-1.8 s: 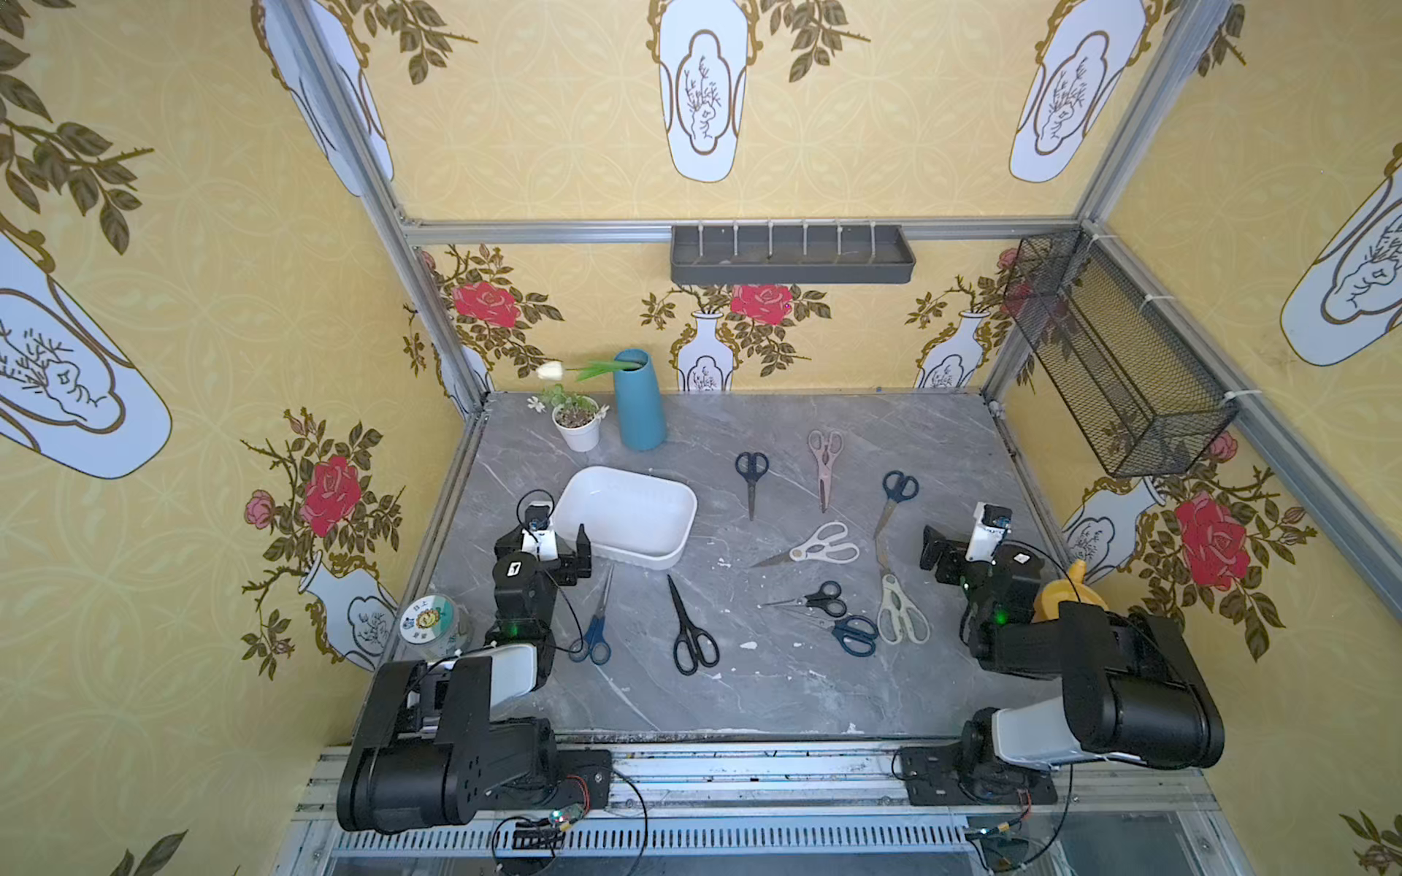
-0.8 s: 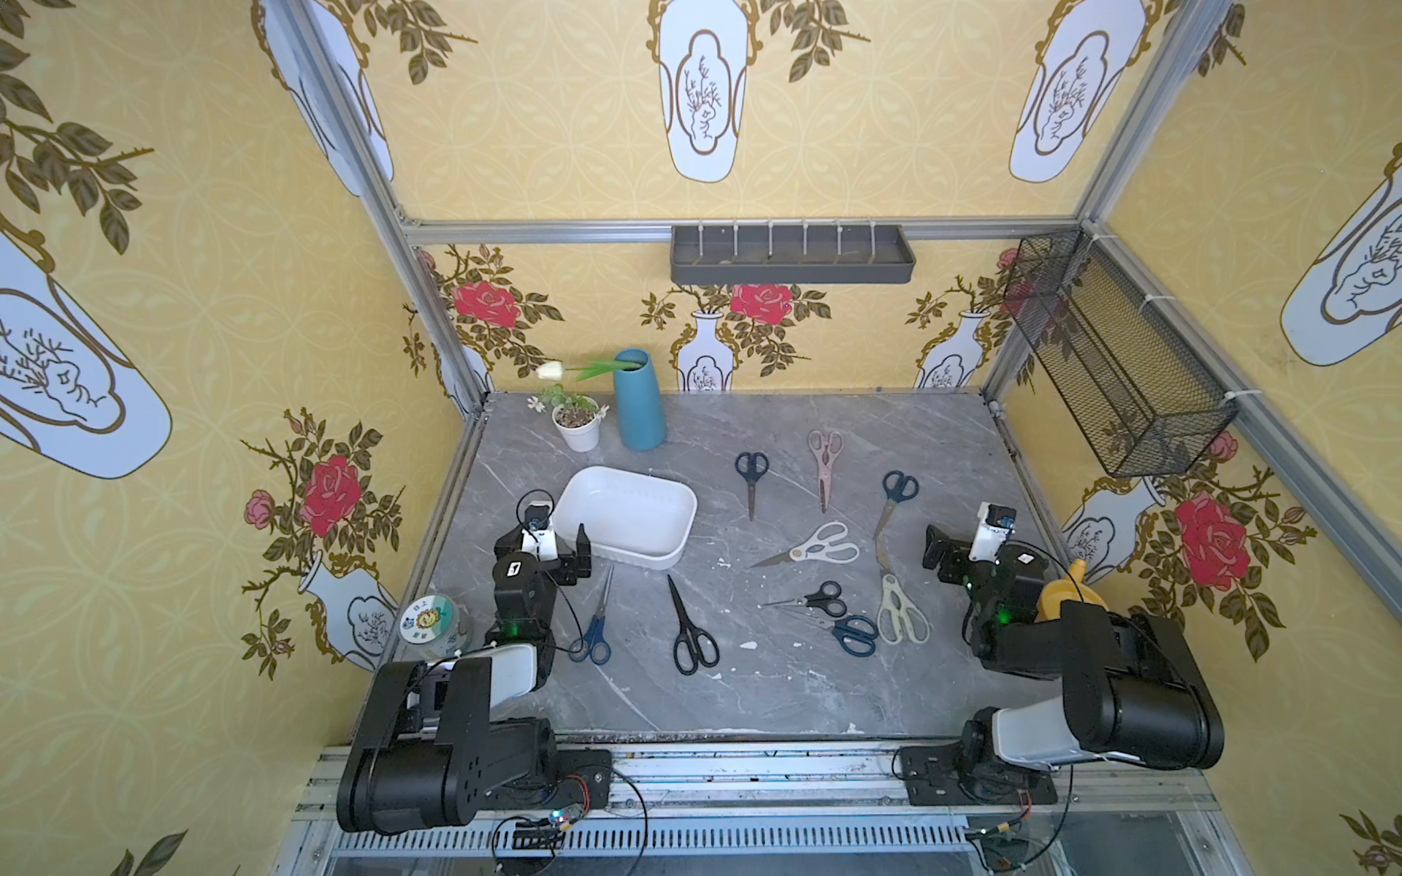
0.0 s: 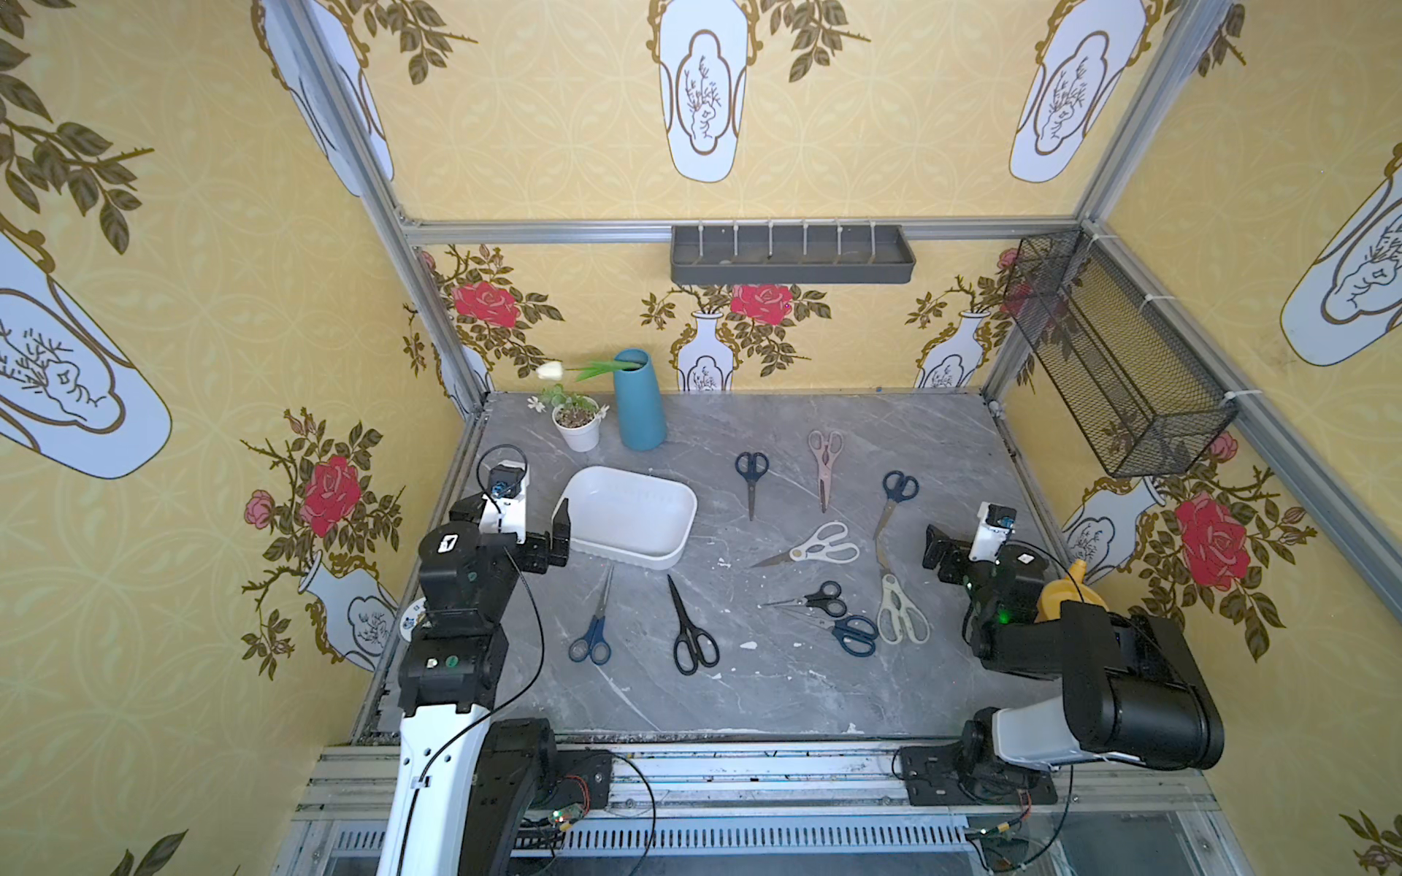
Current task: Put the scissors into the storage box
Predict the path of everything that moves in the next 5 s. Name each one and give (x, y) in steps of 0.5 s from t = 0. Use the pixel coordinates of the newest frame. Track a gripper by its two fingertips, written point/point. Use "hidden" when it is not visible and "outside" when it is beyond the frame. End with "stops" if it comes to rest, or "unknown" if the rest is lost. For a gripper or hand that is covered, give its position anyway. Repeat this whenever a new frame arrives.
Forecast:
slim blue-handled scissors: (594, 624) (594, 624) (594, 624) (594, 624) (594, 624) (588, 624) (581, 624) (580, 544) (601, 508) (622, 508) (627, 508)
robot's left gripper: (494, 489)/(563, 501) (511, 534)/(573, 554) (548, 591)/(577, 606) (549, 615)/(577, 635) (563, 634)/(578, 644) (566, 646)/(576, 653) (561, 652)/(563, 654) (534, 543)/(535, 546) (572, 477)/(572, 480) (605, 487)/(602, 492) (596, 418)/(598, 446)
robot's right gripper: (930, 528)/(980, 537) (943, 477)/(995, 485) (969, 462)/(1009, 501) (767, 594)/(798, 598) (711, 630)/(744, 628) (730, 613)/(765, 615) (750, 600)/(785, 606) (815, 584)/(848, 602) (796, 576)/(829, 592) (786, 581)/(819, 597) (762, 578)/(798, 591)

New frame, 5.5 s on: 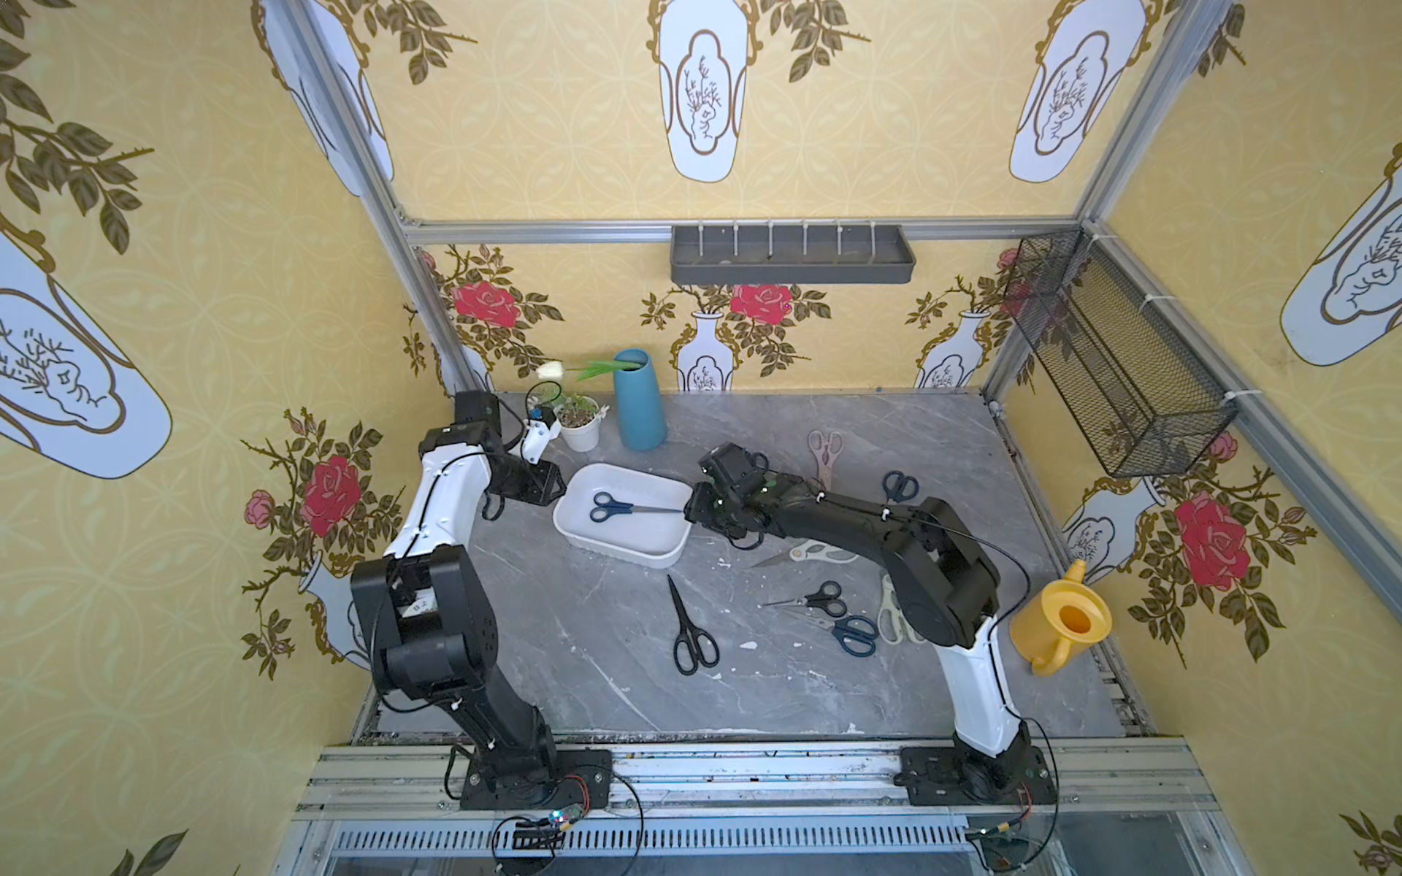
white storage box: (624, 517) (619, 527) (610, 564) (607, 569) (607, 569) (603, 568) (592, 564) (582, 560) stops
slim blue-handled scissors: (627, 508) (616, 518) (605, 575) (605, 582) (605, 583) (601, 582) (592, 580) (584, 577) stops
robot's left gripper: (544, 486)/(563, 490) (531, 534)/(552, 541) (519, 517)/(539, 532) (532, 504)/(549, 518) (590, 503)/(606, 519) (599, 509)/(611, 521) (599, 522)/(600, 522) (550, 528)/(553, 529) (531, 510)/(553, 507) (535, 553)/(558, 546) (504, 560)/(528, 552)
robot's right gripper: (685, 508)/(711, 518) (680, 514)/(691, 516) (656, 519)/(660, 517) (653, 516)/(677, 507) (738, 531)/(763, 541) (759, 550)/(783, 564) (760, 548)/(782, 561) (766, 542)/(786, 558) (756, 541)/(777, 558) (717, 585)/(743, 597) (677, 668)/(699, 671)

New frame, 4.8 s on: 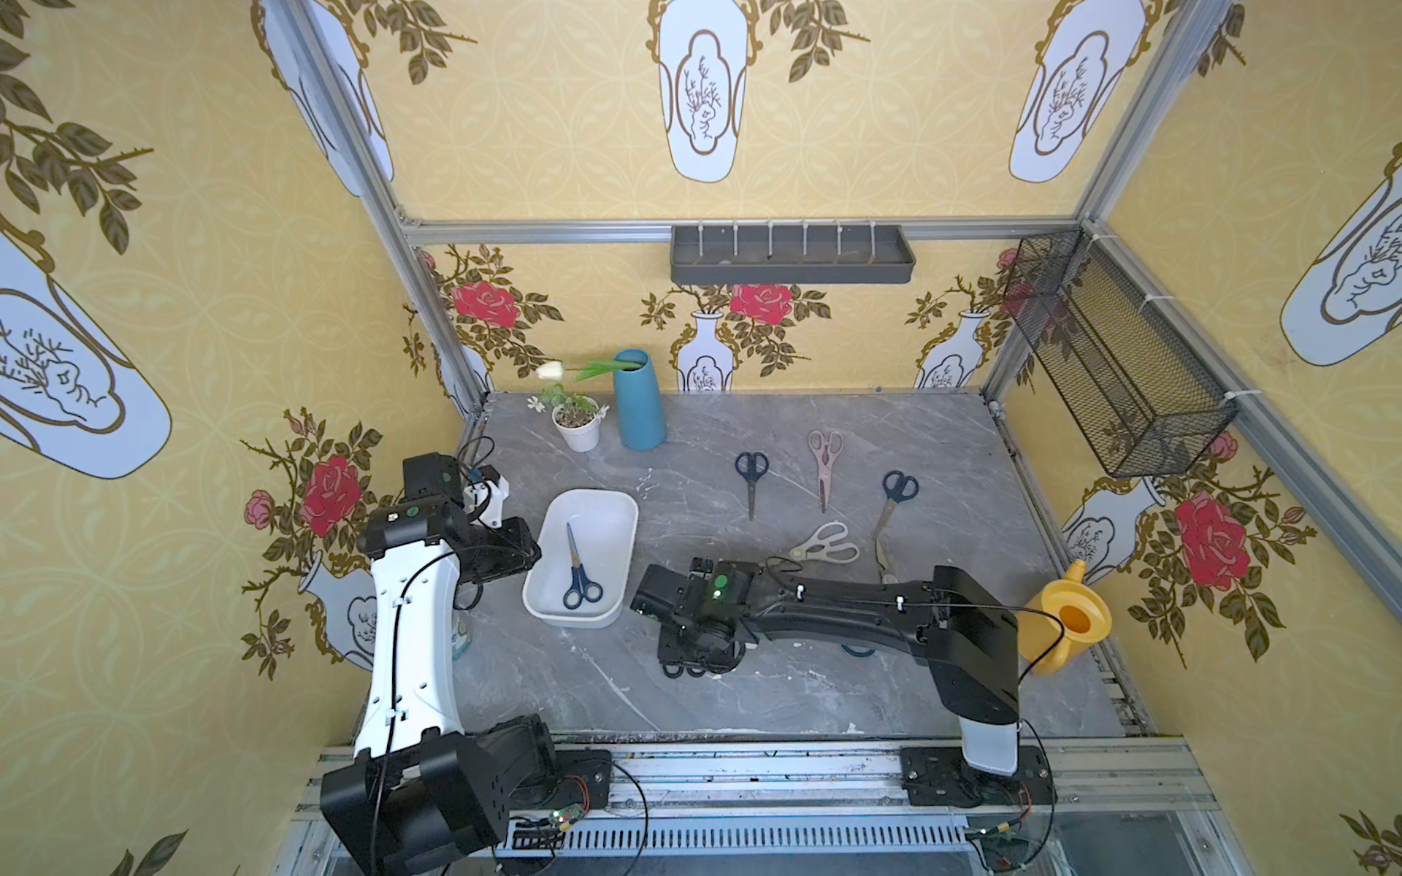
white storage box: (581, 558) (581, 558) (581, 558) (581, 558) (581, 558) (581, 558) (583, 558) (585, 556) (590, 551) (623, 564) (657, 561)
slim blue-handled scissors: (578, 574) (578, 574) (578, 574) (578, 574) (578, 574) (577, 574) (576, 574) (578, 573) (582, 572) (610, 579) (642, 574)
large black scissors: (683, 635) (683, 635) (684, 635) (672, 617) (633, 569) (597, 547) (598, 568) (602, 568) (606, 566) (639, 575) (673, 570)
robot's left gripper: (515, 560)/(538, 553) (509, 559)/(532, 551) (513, 575)/(531, 570) (519, 576)/(534, 572) (516, 560)/(530, 555) (513, 559)/(526, 555) (521, 557)/(531, 553) (531, 535)/(542, 530) (542, 544)/(548, 542) (580, 555)/(584, 554) (620, 549)/(629, 547)
robot's right gripper: (671, 651)/(699, 655) (700, 647)/(717, 651) (694, 647)/(712, 650) (705, 656)/(708, 656) (642, 586)/(645, 587) (612, 573)/(615, 574) (592, 552)/(609, 556) (705, 544)/(724, 554) (743, 546)/(759, 560) (797, 571)/(817, 589) (829, 610)/(857, 629)

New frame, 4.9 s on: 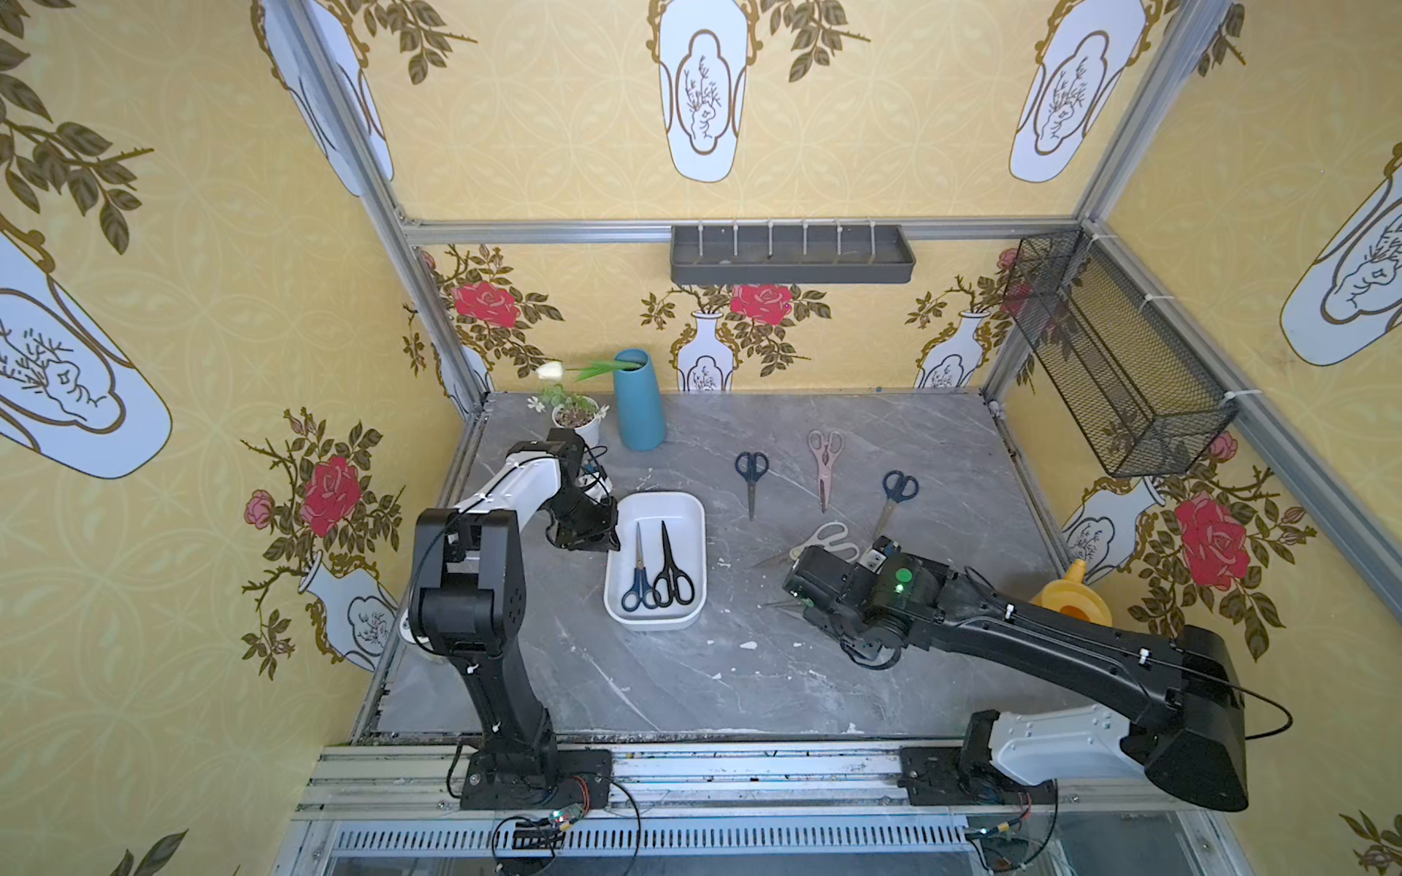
small black scissors: (813, 600) (813, 600) (813, 600) (813, 600) (813, 600) (805, 582) (737, 581) (648, 587) stops
robot's left gripper: (612, 550)/(619, 548) (607, 520)/(631, 517) (531, 550)/(554, 542) (512, 552)/(534, 542) (513, 553)/(534, 544) (513, 553)/(535, 544) (513, 553)/(535, 543) (494, 560)/(516, 549) (498, 552)/(522, 542) (507, 553)/(529, 542) (491, 557)/(514, 545)
robot's right gripper: (819, 606)/(847, 625) (835, 572)/(864, 584) (862, 576)/(873, 563) (840, 582)/(844, 566) (827, 589)/(829, 575) (826, 581)/(826, 579) (765, 556)/(766, 555) (656, 567)/(658, 568) (708, 601)/(731, 606) (833, 598)/(853, 582) (880, 636)/(885, 613)

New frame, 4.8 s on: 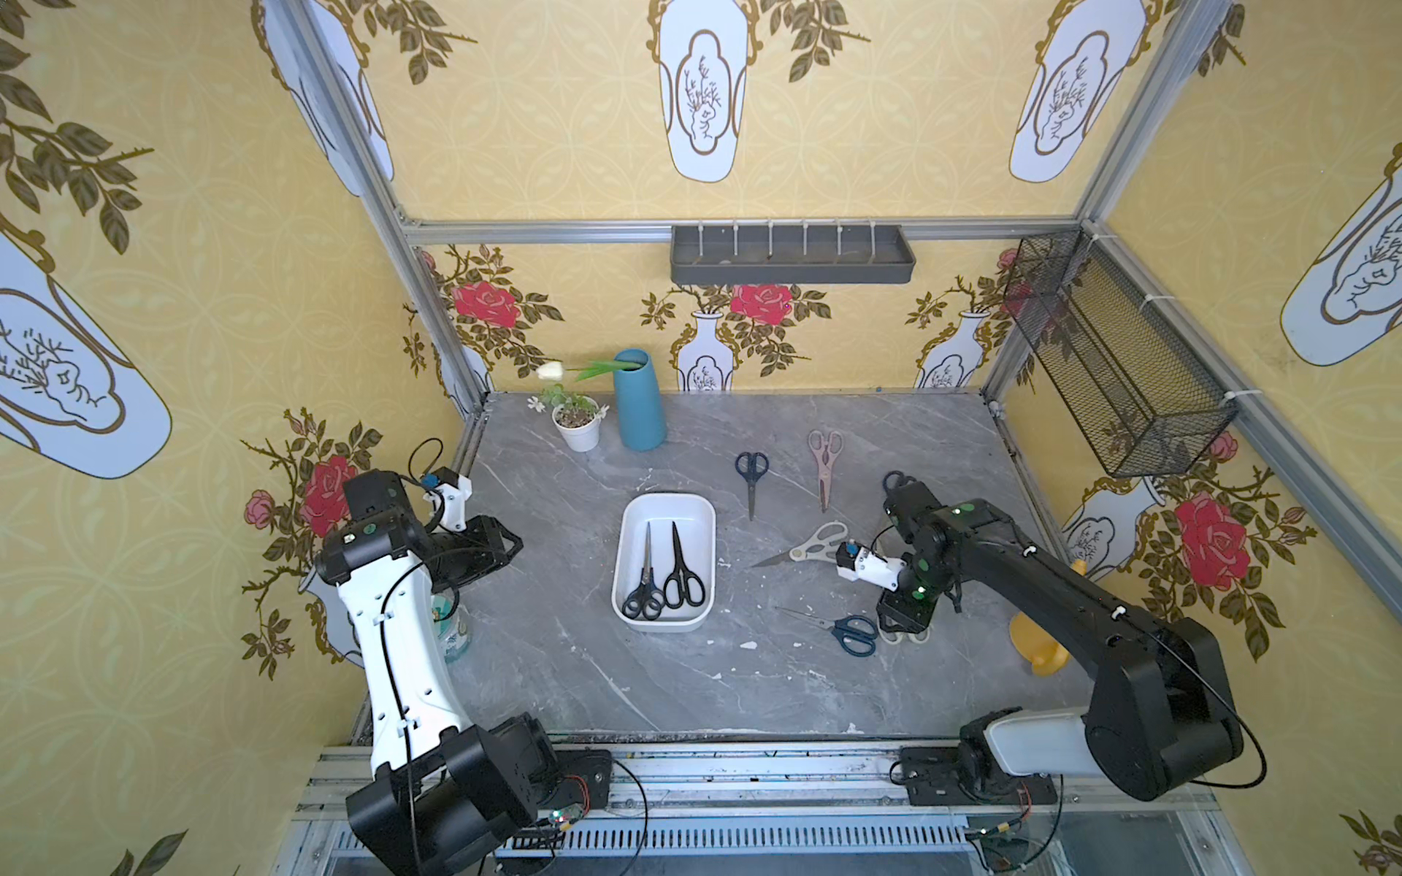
scissors with wide dark blue handles: (843, 631) (843, 631) (842, 628) (806, 592) (744, 562) (705, 568) (665, 575) stops
robot's left gripper: (496, 555)/(519, 543) (489, 557)/(512, 545) (492, 554)/(515, 542) (494, 552)/(516, 541) (503, 546)/(525, 536) (521, 547)/(542, 542) (538, 546)/(559, 543) stops
robot's right gripper: (884, 629)/(893, 608) (873, 630)/(877, 611) (860, 627)/(863, 613) (839, 591)/(840, 588) (712, 552)/(715, 552) (679, 575)/(683, 576) (673, 589)/(683, 590) (687, 527)/(709, 517) (839, 536)/(844, 516) (844, 570)/(843, 550) (831, 539)/(831, 520)

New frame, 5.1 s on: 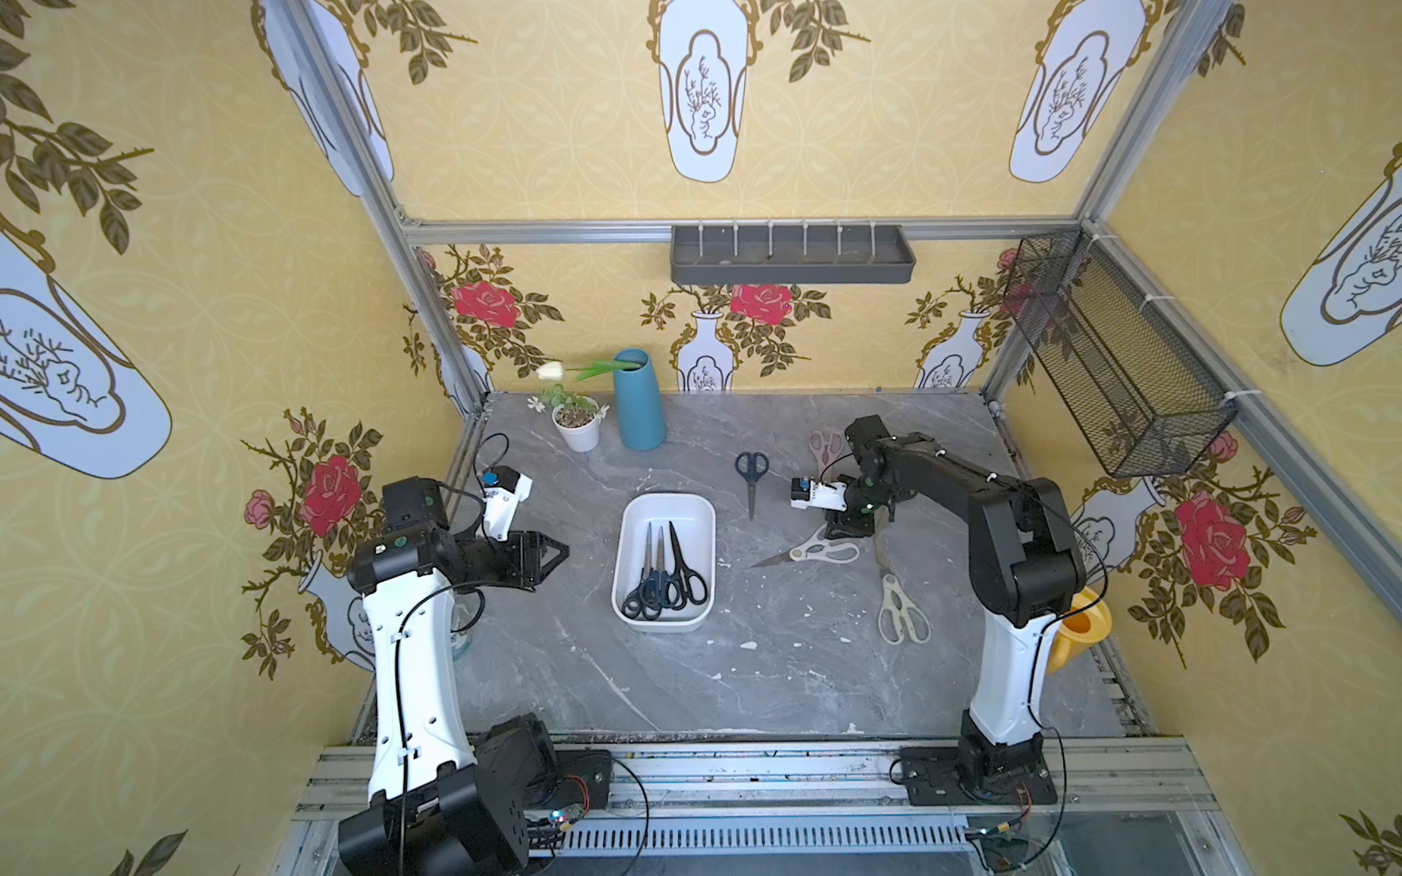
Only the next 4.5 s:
white-handled scissors: (813, 550) (813, 552) (813, 555) (809, 564) (804, 578) (802, 577) (799, 577) (802, 585) (797, 594) (787, 586)
robot's left gripper: (544, 550)/(566, 551) (542, 551)/(565, 551) (540, 551)/(563, 550) (539, 550)/(562, 551) (530, 549)/(554, 547) (510, 553)/(537, 544) stops
robot's right gripper: (828, 537)/(828, 520) (826, 537)/(827, 522) (828, 538)/(828, 536) (824, 544)/(824, 543) (827, 562)/(835, 555) (831, 572)/(841, 562) (829, 578)/(839, 567) (841, 596)/(846, 590) (830, 584)/(831, 583) (807, 578)/(818, 568)

